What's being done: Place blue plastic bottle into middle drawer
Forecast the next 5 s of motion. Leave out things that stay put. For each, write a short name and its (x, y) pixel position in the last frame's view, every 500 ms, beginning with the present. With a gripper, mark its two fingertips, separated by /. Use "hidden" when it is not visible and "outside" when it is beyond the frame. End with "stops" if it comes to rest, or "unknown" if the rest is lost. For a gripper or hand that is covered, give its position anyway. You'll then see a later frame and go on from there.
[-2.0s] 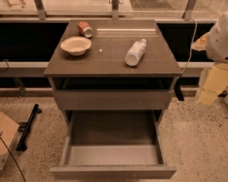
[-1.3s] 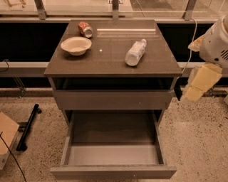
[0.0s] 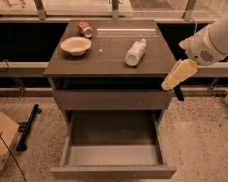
robot gripper with yellow fingers: (164, 87)/(180, 44) (157, 81)/(178, 43) (147, 74)/(173, 43) (142, 71)/(168, 42) (137, 68)/(163, 42) (129, 65)/(155, 43) (120, 63)/(145, 44) (118, 61)/(142, 44) (115, 58)/(138, 43) (115, 56)/(136, 43) (117, 53)/(135, 44)

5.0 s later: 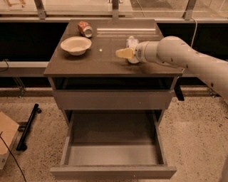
clear plastic bottle with blue label: (133, 50) (132, 49) (132, 49) (133, 50) (137, 56) (144, 67) (151, 78) (145, 103) (133, 115) (125, 118) (121, 120)
robot gripper with yellow fingers: (117, 53)/(135, 44) (120, 53)/(136, 44) (122, 52)/(136, 44) (126, 54)/(139, 46) (133, 60)/(144, 49) (142, 73)/(152, 60) (151, 89)/(160, 72) (148, 116)/(154, 95) (138, 129)/(142, 108) (129, 130)/(134, 111) (125, 130)/(130, 114)

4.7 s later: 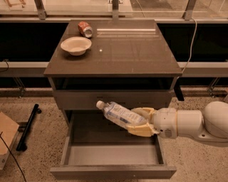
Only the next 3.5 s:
clear plastic bottle with blue label: (123, 116) (120, 122) (118, 127) (117, 132) (118, 136) (119, 139) (120, 141) (120, 142)
robot gripper with yellow fingers: (127, 127)/(131, 111) (124, 132)/(129, 115) (123, 136)/(126, 121) (122, 140)/(126, 126) (123, 143)/(126, 130) (123, 146)/(127, 133) (124, 147)/(127, 136) (124, 148)/(127, 137)

